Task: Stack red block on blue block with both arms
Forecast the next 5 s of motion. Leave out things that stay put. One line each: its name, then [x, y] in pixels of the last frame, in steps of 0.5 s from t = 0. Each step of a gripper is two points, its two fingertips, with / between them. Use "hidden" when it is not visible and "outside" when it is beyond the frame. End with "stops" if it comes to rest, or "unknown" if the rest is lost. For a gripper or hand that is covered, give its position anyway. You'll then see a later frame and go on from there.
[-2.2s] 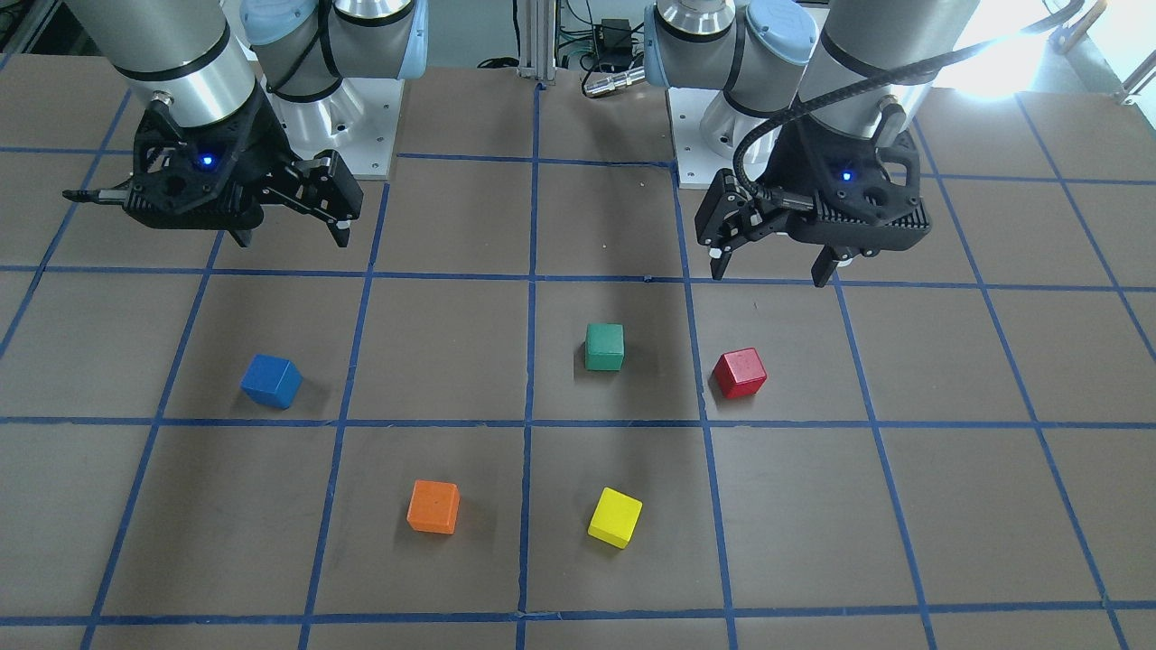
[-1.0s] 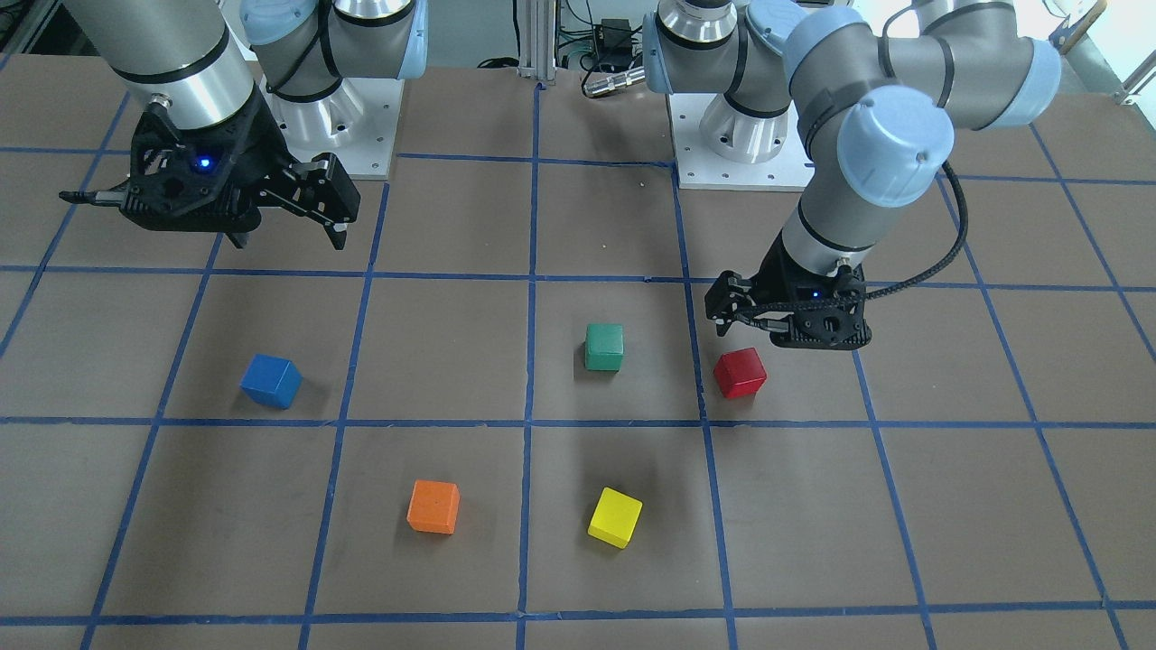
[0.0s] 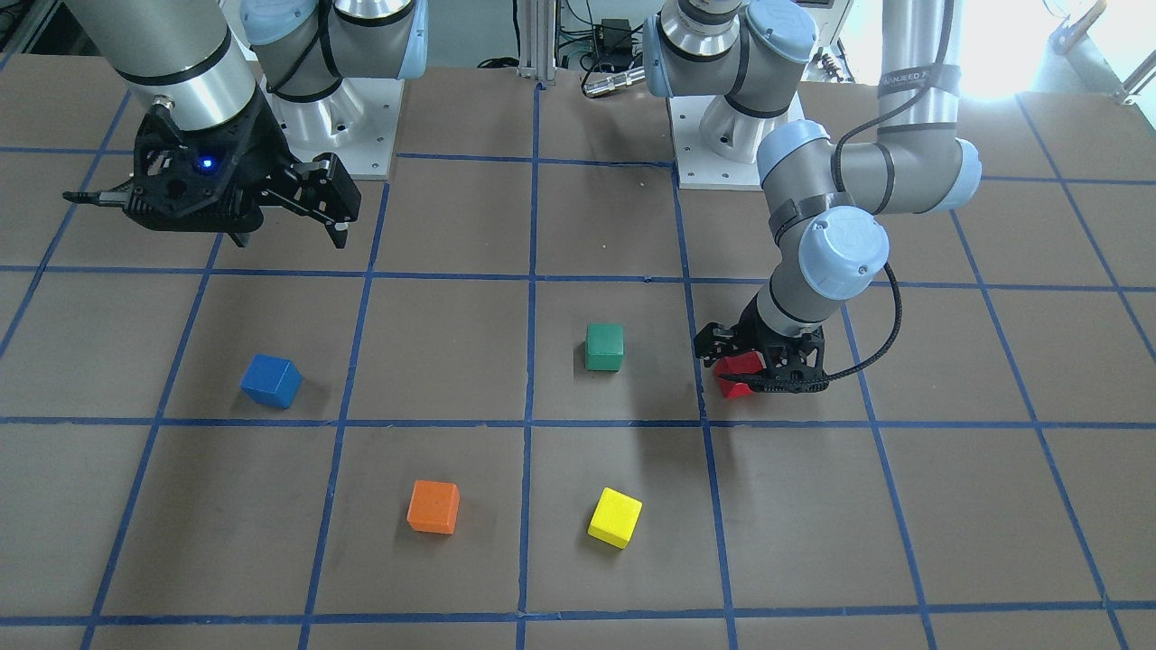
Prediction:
red block: [739, 374] [739, 374] [713, 377] [674, 381] [548, 364] hidden hidden [491, 354] stops
robot's left gripper: [769, 359]/[710, 361] [760, 366]/[717, 368] [771, 375]/[734, 376] [698, 367]/[656, 365] [573, 355]/[533, 353] [519, 353]/[481, 351] [523, 353]/[467, 349] [559, 351]/[490, 347] [692, 344]/[615, 342] [804, 300]/[721, 296] [820, 283]/[737, 277]
robot's right gripper: [341, 241]/[252, 240] [340, 240]/[252, 239] [340, 240]/[252, 239] [340, 240]/[252, 239] [340, 240]/[252, 239] [340, 240]/[251, 239] [340, 240]/[252, 239] [349, 240]/[263, 238] [395, 245]/[318, 235] [445, 280]/[379, 264] [499, 318]/[440, 297]

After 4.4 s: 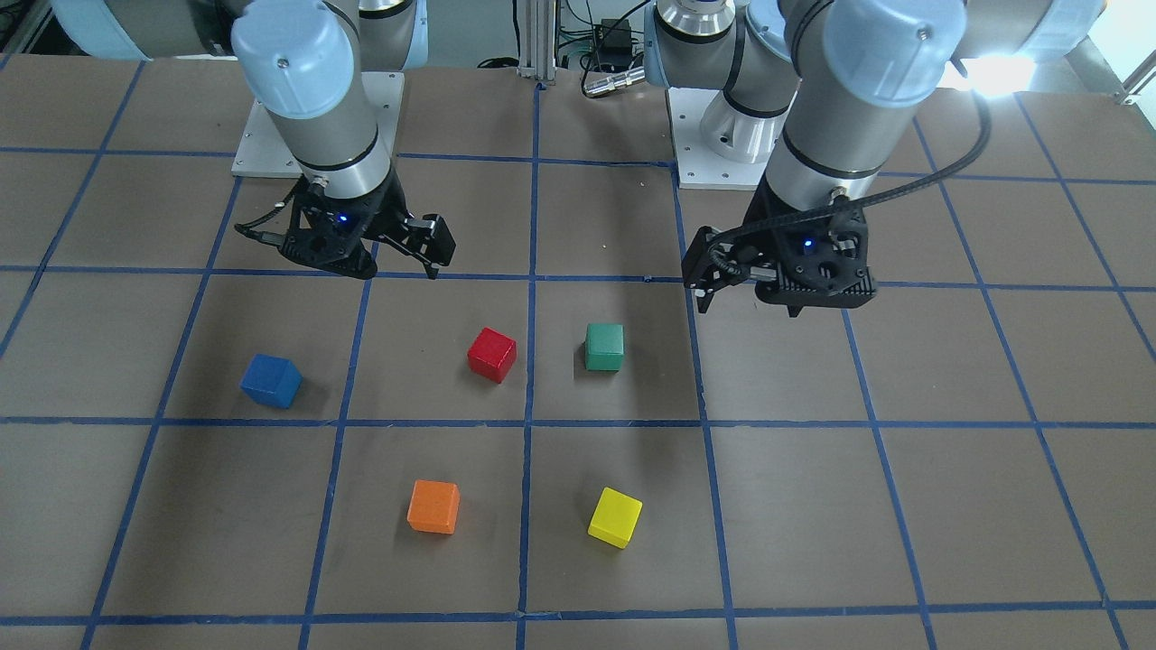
red block: [491, 354] [491, 354] [491, 354] [489, 353] [480, 349] [472, 345] [425, 343] [353, 344] [307, 349] [262, 354] [251, 357]
robot's left gripper: [783, 310]/[702, 308] [821, 285]/[737, 279] stops
robot's right gripper: [430, 268]/[361, 253] [489, 310]/[428, 290] [513, 344]/[457, 321] [523, 353]/[468, 331] [520, 357]/[472, 339] [503, 352]/[469, 341] [459, 339]/[422, 328] [376, 341]/[337, 333] [301, 349]/[260, 343] [279, 352]/[238, 348] [284, 351]/[243, 348]

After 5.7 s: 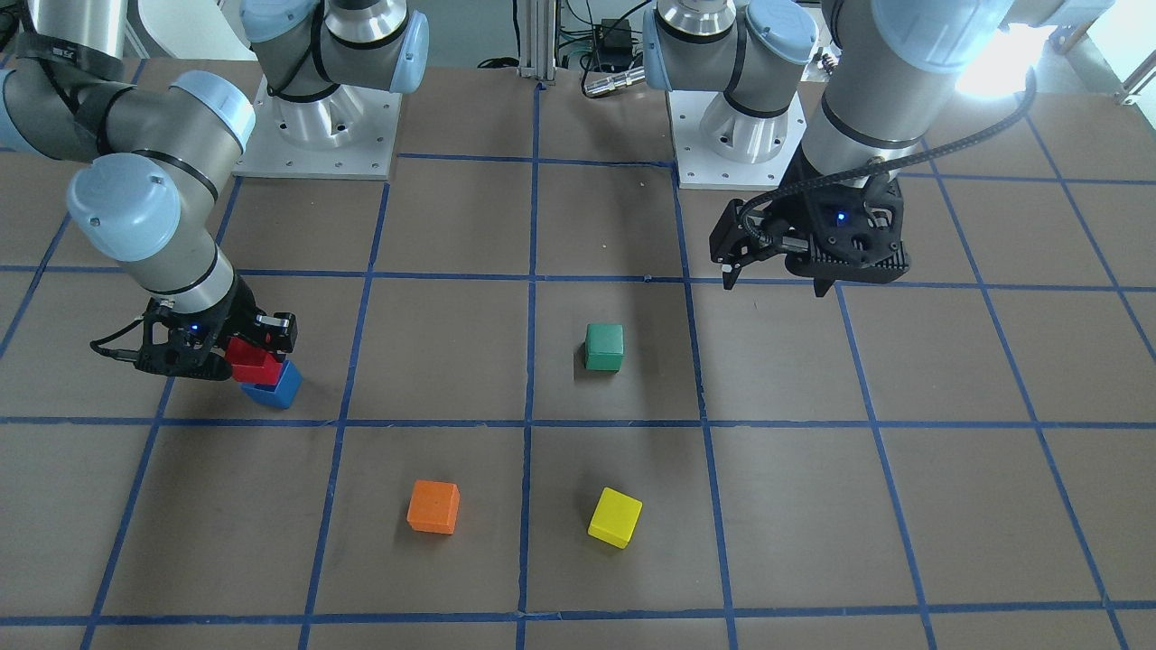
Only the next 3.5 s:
robot's right gripper: [281, 360]/[241, 356] [279, 368]/[238, 363] [282, 366]/[242, 361] [284, 365]/[244, 360] [294, 362]/[228, 354] [258, 332]/[182, 321] [287, 248]/[198, 240] [320, 251]/[231, 244]

